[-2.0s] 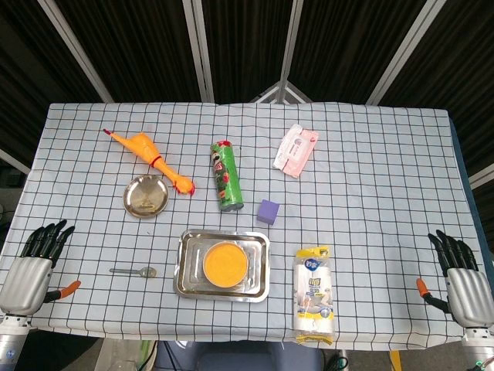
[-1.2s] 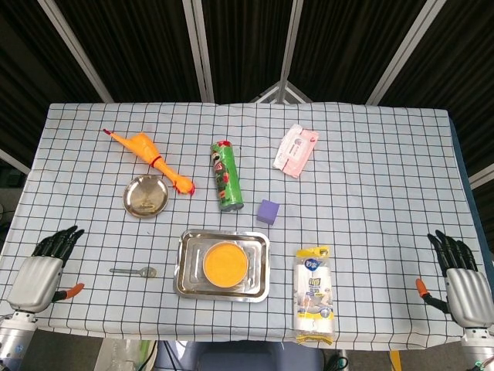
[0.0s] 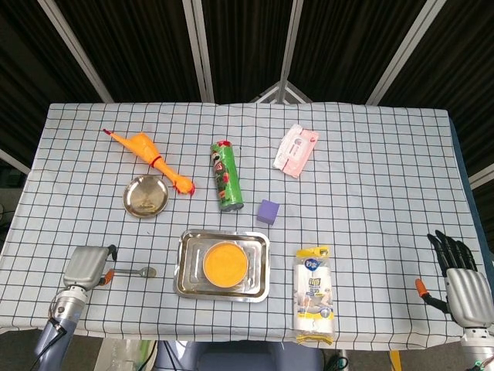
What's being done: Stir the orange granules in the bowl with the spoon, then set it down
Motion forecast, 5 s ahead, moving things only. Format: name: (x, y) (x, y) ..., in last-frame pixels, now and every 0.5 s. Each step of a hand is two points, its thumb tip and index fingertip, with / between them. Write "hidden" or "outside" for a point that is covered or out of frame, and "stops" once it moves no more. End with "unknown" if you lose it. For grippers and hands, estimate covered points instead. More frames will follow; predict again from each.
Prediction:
small metal spoon: (134, 272) (134, 272) (134, 272) (137, 266) (155, 251) (192, 254) (206, 255) (211, 256) stops
left robot hand: (113, 271)/(115, 260) (121, 274)/(122, 264) (125, 273)/(127, 268) (127, 267)/(128, 262) (145, 251)/(146, 245) (181, 253)/(184, 247) (197, 255)/(201, 245) (188, 256)/(197, 228) (147, 256)/(153, 225) (141, 254)/(146, 231) (182, 256)/(191, 234)

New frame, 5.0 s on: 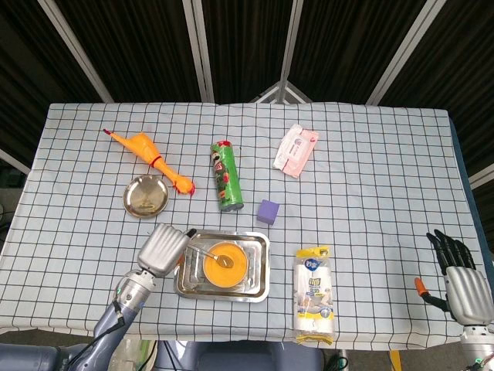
small metal spoon: (211, 256) (211, 256) (211, 256) (211, 256) (211, 255) (211, 254) (212, 254) (212, 254) (212, 254) (211, 253) (199, 259)
left robot hand: (184, 256)/(194, 234) (201, 255)/(208, 246) (201, 255)/(206, 248) (201, 255)/(205, 248) (201, 254)/(205, 247) (200, 252)/(204, 246) (199, 251)/(203, 245) (200, 252)/(204, 245) (200, 250)/(203, 244) (198, 248)/(203, 242) (189, 256)/(194, 250)

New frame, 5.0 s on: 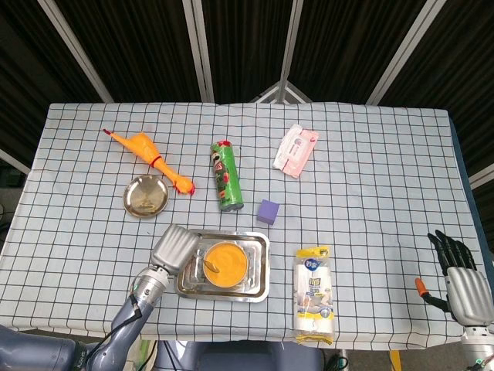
small metal spoon: (199, 259) (205, 264) (210, 268) (210, 271) (208, 270) (210, 264) (211, 264) (203, 272) (206, 268) stops
left robot hand: (189, 256)/(194, 250) (196, 260)/(200, 254) (198, 264)/(202, 257) (196, 266)/(200, 260) (194, 266)/(198, 260) (195, 261)/(198, 255) (194, 261)/(198, 255) (188, 269)/(191, 263) (191, 264)/(192, 257) (191, 265)/(192, 259) (194, 263)/(195, 256)

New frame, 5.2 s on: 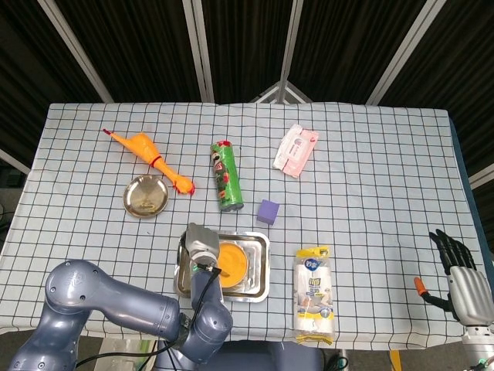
small metal spoon: (211, 267) (212, 257) (215, 272) (216, 269) (214, 260) (210, 250) (212, 253) (214, 261) (211, 255) stops
left robot hand: (196, 260)/(197, 254) (195, 252)/(196, 246) (200, 266)/(202, 260) (200, 263)/(202, 257) (198, 255)/(200, 249) (194, 248)/(196, 242) (195, 251)/(198, 245) (198, 259)/(200, 252) stops

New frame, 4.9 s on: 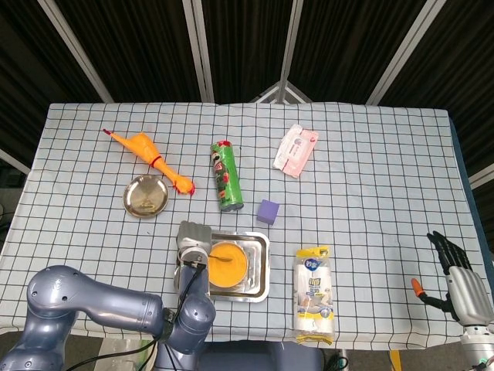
small metal spoon: (211, 257) (210, 261) (205, 265) (204, 267) (206, 268) (212, 269) (215, 267) (215, 260) (214, 254) (214, 256) (208, 250)
left robot hand: (194, 256)/(197, 250) (193, 259)/(195, 253) (189, 261)/(190, 255) (187, 262)/(187, 256) (188, 267)/(187, 258) (197, 269)/(195, 259) (199, 267)/(198, 257) (198, 260)/(197, 251) (198, 252)/(197, 244) (197, 252)/(197, 246) (190, 248)/(191, 241)

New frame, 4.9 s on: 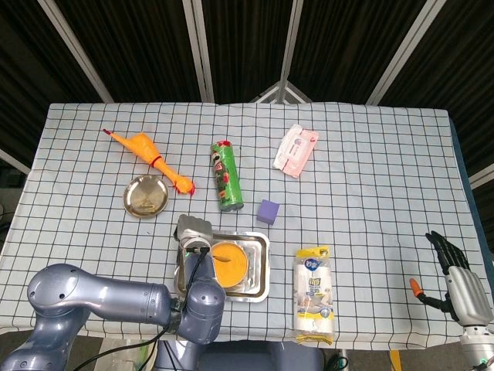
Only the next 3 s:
small metal spoon: (209, 256) (201, 229) (158, 200) (131, 187) (137, 189) (139, 192) (135, 194)
left robot hand: (191, 253)/(192, 247) (182, 227)/(184, 221) (137, 202)/(140, 196) (113, 188)/(116, 182) (123, 188)/(127, 182) (126, 189)/(129, 184) (123, 192)/(126, 186)

